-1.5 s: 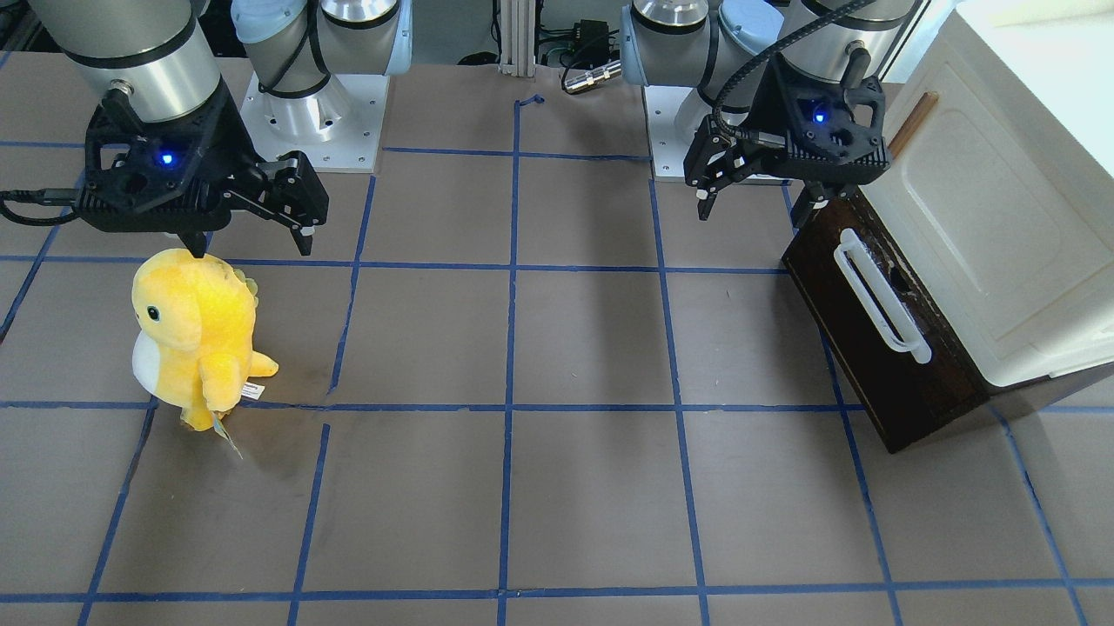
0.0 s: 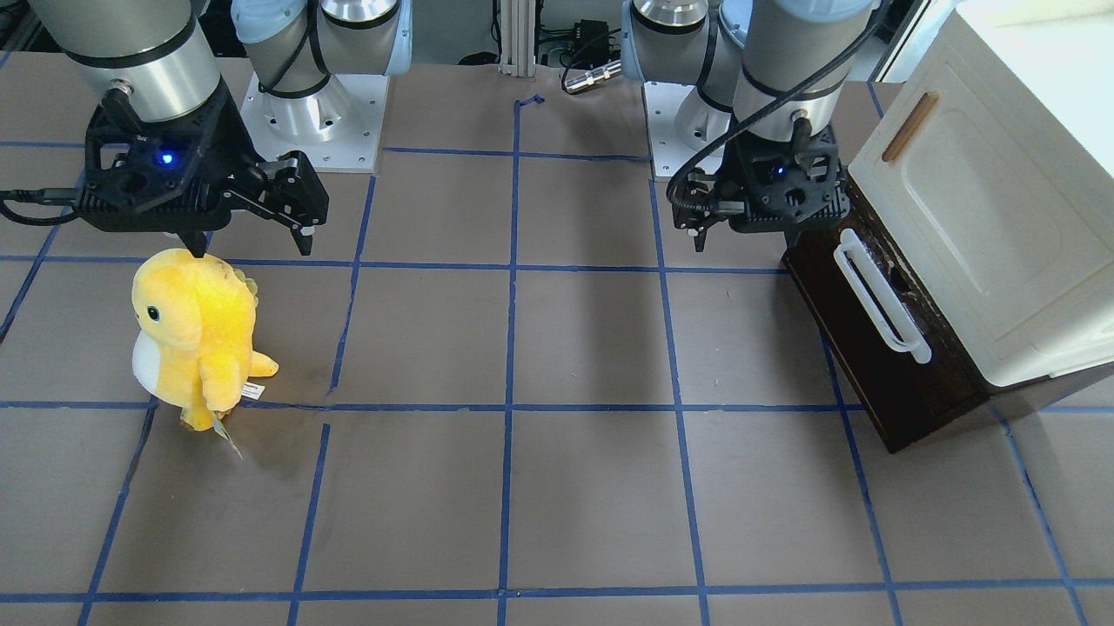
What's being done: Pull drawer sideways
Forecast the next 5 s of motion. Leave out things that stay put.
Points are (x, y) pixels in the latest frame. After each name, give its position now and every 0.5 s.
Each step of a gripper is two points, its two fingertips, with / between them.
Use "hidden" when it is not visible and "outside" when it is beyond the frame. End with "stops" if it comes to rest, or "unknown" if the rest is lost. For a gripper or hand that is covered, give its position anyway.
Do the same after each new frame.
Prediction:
robot's left gripper: (783, 242)/(701, 248) (787, 270)/(710, 289) (829, 269)/(758, 294) (855, 266)/(785, 296) (869, 268)/(799, 298) (888, 275)/(823, 302) (900, 286)/(839, 308) (891, 303)/(842, 319) (895, 301)/(848, 316) stops

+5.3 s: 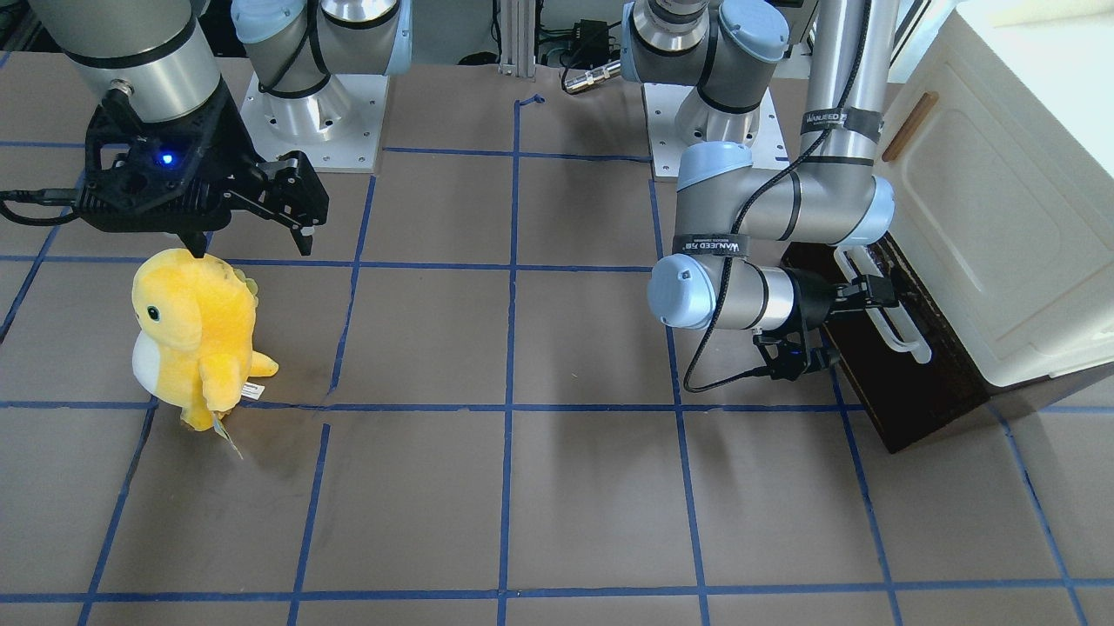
robot's left gripper: (895, 298)/(853, 310) (898, 296)/(857, 309) (901, 294)/(866, 305) (900, 295)/(868, 305) (898, 297)/(865, 306) (895, 297)/(868, 305) (891, 299)/(871, 305) (887, 300)/(872, 305) (887, 302)/(871, 306) (884, 305)/(869, 309) (870, 306)/(855, 310)

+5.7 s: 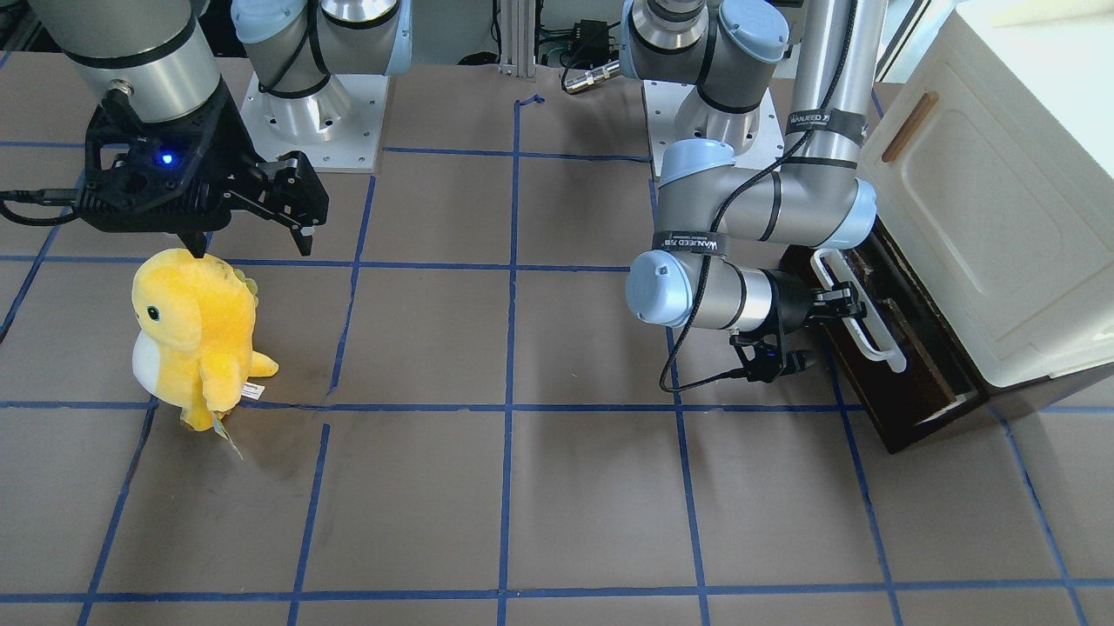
dark brown drawer with white handle: (931, 304) (922, 306) (913, 308) (904, 310) (896, 312) (889, 313) stops
robot's left gripper: (863, 309)/(848, 314) (853, 313)/(838, 317) (844, 314)/(829, 318) (836, 315)/(821, 319) (828, 318)/(813, 322) (822, 318)/(808, 322) (817, 319)/(802, 323) (816, 318)/(800, 323) (820, 316)/(789, 324) (787, 318)/(732, 332) (725, 299)/(661, 306)

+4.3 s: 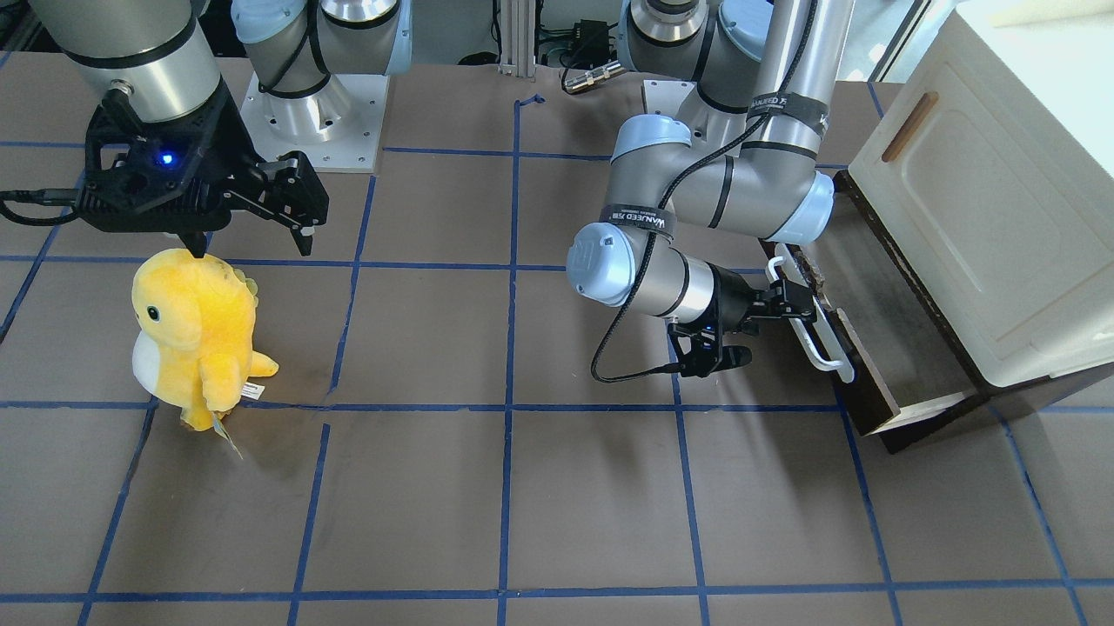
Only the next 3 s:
robot's left gripper: (807, 316)/(764, 328) (745, 312)/(683, 323) (707, 271)/(638, 274) (736, 207)/(660, 208) (769, 181)/(688, 175) (779, 190)/(695, 181) (780, 193)/(695, 184)

